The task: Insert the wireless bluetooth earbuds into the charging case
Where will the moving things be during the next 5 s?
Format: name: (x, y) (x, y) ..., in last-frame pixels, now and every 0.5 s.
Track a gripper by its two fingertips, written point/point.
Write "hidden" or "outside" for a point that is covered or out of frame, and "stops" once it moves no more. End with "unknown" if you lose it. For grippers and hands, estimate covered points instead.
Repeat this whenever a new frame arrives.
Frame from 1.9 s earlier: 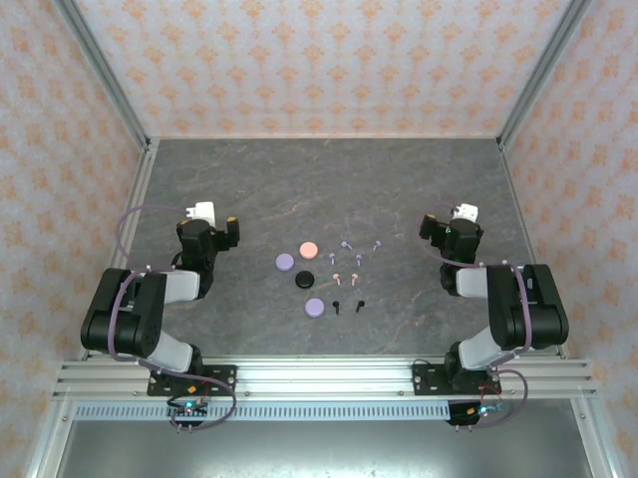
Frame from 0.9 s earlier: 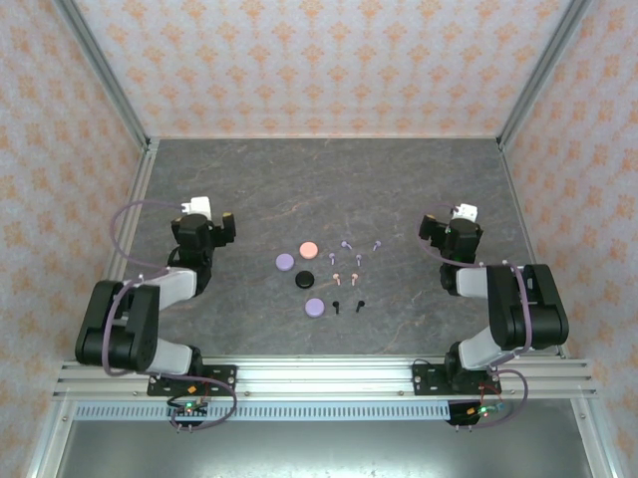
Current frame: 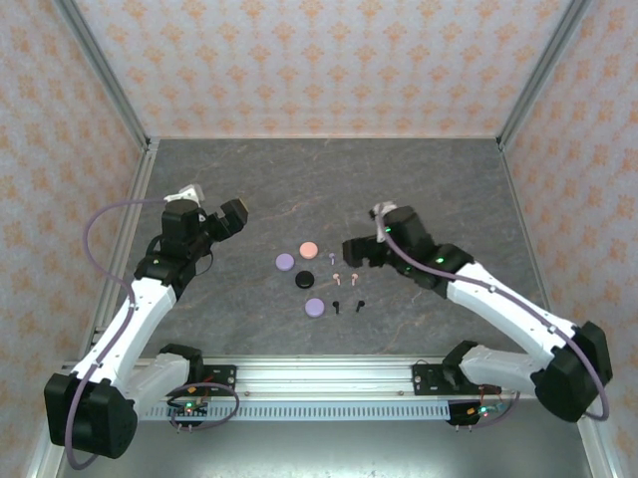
robot's left gripper: (208, 220)/(238, 206) (208, 225)/(238, 210) (204, 228)/(235, 213) (204, 230)/(235, 214) (204, 228)/(235, 213) (205, 227)/(236, 212) (233, 206)/(260, 201) (284, 217)/(303, 221) (309, 232)/(325, 237) (321, 234)/(330, 238) (323, 236)/(327, 239)
robot's right gripper: (348, 245)/(381, 238) (300, 300)/(328, 282) (300, 313)/(323, 295) (302, 313)/(323, 298) (305, 317)/(325, 304) (314, 312)/(328, 303) (326, 258)/(338, 246) (329, 232)/(339, 218) (327, 234)/(336, 220) (325, 238)/(334, 223) (325, 239)/(334, 224)

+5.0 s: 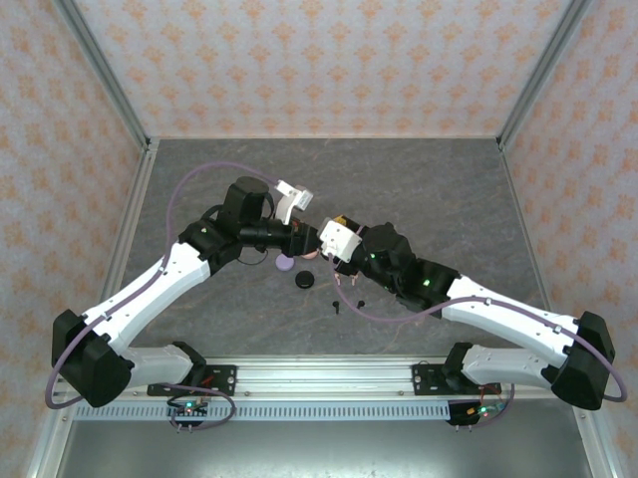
purple charging case: hidden (326, 234) (320, 229) (320, 228) (319, 227) (318, 232) (315, 237) stops
robot's left gripper: (323, 236)/(327, 239) (320, 236)/(323, 239) (314, 232)/(317, 236) (315, 233)/(317, 236) (315, 233)/(316, 236) (315, 235)/(317, 238) (307, 248)/(309, 252) stops
robot's right gripper: (325, 239)/(334, 224) (327, 254)/(349, 219) (337, 242)/(358, 217) (330, 229)/(348, 208) (328, 218)/(347, 199) (335, 212)/(355, 197) (362, 223)/(382, 223) (351, 234)/(366, 234) (338, 240)/(352, 237) (339, 241)/(350, 237) (340, 245)/(349, 242)

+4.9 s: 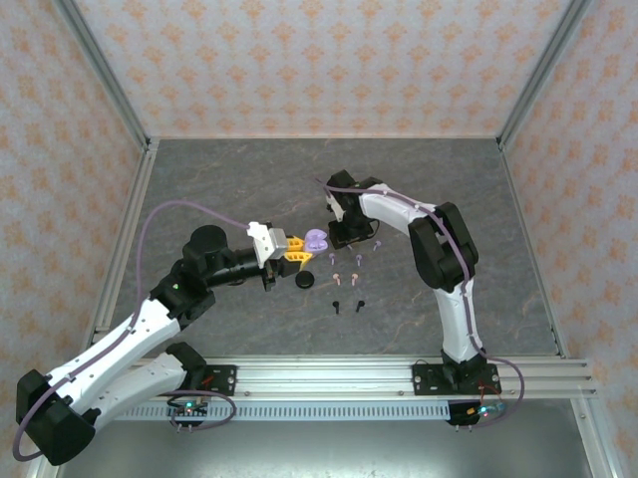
purple charging case: (315, 242) (315, 242) (316, 239) (320, 232) (321, 231) (321, 230) stops
purple earbud: (346, 245) (347, 246) hidden hidden hidden hidden hidden hidden (319, 232) stops
robot's left gripper: (309, 248)/(310, 252) (309, 248)/(310, 252) (310, 246)/(312, 250) (315, 239)/(317, 242) (318, 237)/(319, 241) (318, 237)/(319, 241) (318, 237)/(320, 240) (318, 236)/(319, 239) stops
robot's right gripper: (339, 246)/(349, 242) (342, 244)/(347, 243) (347, 219)/(352, 218) (354, 208)/(357, 207) (326, 220)/(329, 219) (322, 226)/(325, 224) (321, 225)/(324, 223) (319, 227)/(325, 224) (327, 214)/(339, 210) (367, 215)/(382, 217) (374, 234)/(389, 237)

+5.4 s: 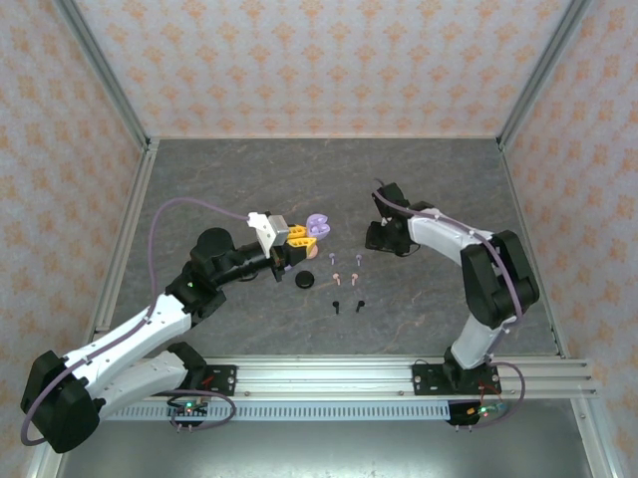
robot's right gripper: (373, 244)/(388, 246) (372, 240)/(386, 242) (374, 242)/(384, 244) (378, 243)/(383, 244) (377, 222)/(383, 223) (357, 217)/(362, 216) (337, 217)/(342, 216) (331, 217)/(336, 216) (329, 218)/(334, 217) (327, 219)/(332, 218) (325, 222)/(331, 221)

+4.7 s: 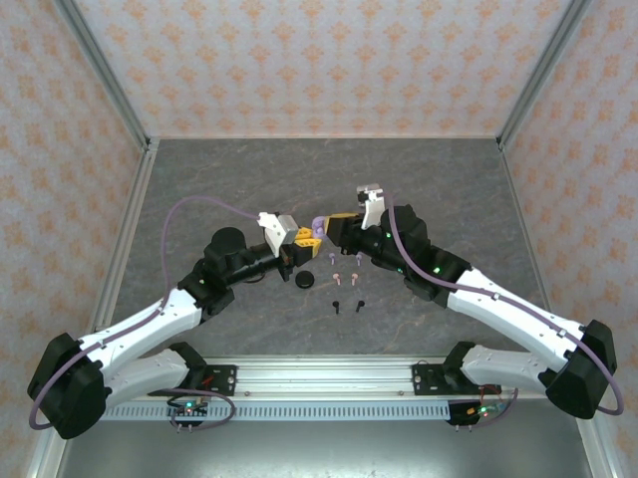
purple charging case: (322, 230) (322, 229) (322, 230) (322, 231) (323, 235) (323, 237) (324, 238) (317, 227) (306, 208) (297, 194) (299, 201)
robot's left gripper: (317, 236)/(319, 239) (317, 236)/(319, 239) (317, 236)/(319, 239) (319, 238)/(320, 241) (322, 239)/(323, 242) (322, 239)/(324, 242) (323, 240)/(325, 243) (323, 240)/(324, 244) (318, 219)/(321, 221) (298, 198)/(301, 198) (302, 214)/(305, 213)
robot's right gripper: (327, 219)/(332, 218) (324, 222)/(331, 220) (324, 215)/(343, 210) (331, 219)/(354, 213) (319, 225)/(334, 220) (319, 226)/(329, 221) (327, 230)/(335, 222) (332, 233)/(344, 224) (357, 217)/(379, 212) (363, 217)/(387, 216) (362, 220)/(386, 220)

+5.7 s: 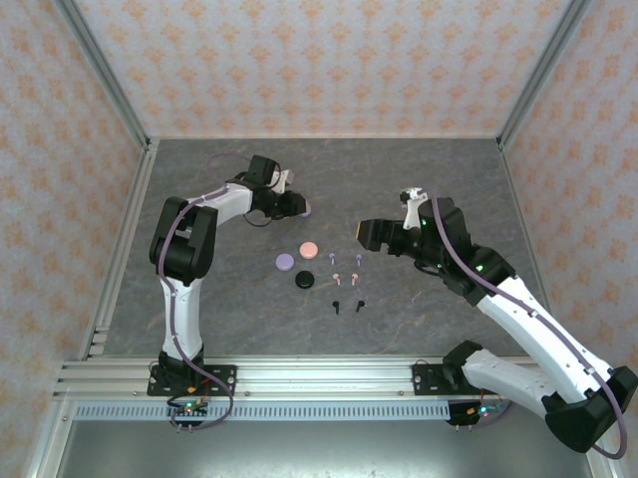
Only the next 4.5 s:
purple charging case: (284, 262) (284, 262) (284, 262) (284, 262) (284, 262) (284, 262) hidden (311, 227) stops
robot's left gripper: (296, 212)/(305, 210) (277, 213)/(292, 208) (239, 202)/(261, 196) (184, 210)/(217, 199) (168, 221)/(203, 208) (167, 221)/(203, 208) (168, 221)/(204, 208) (199, 202)/(229, 197) (256, 206)/(275, 212) (291, 220)/(304, 225)
robot's right gripper: (362, 226)/(391, 226) (361, 229)/(393, 228) (325, 244)/(353, 239) (278, 260)/(302, 248) (272, 266)/(291, 252) (277, 268)/(293, 256) (285, 269)/(297, 259) (300, 229)/(312, 217) (310, 235)/(318, 219) (309, 235)/(316, 219)

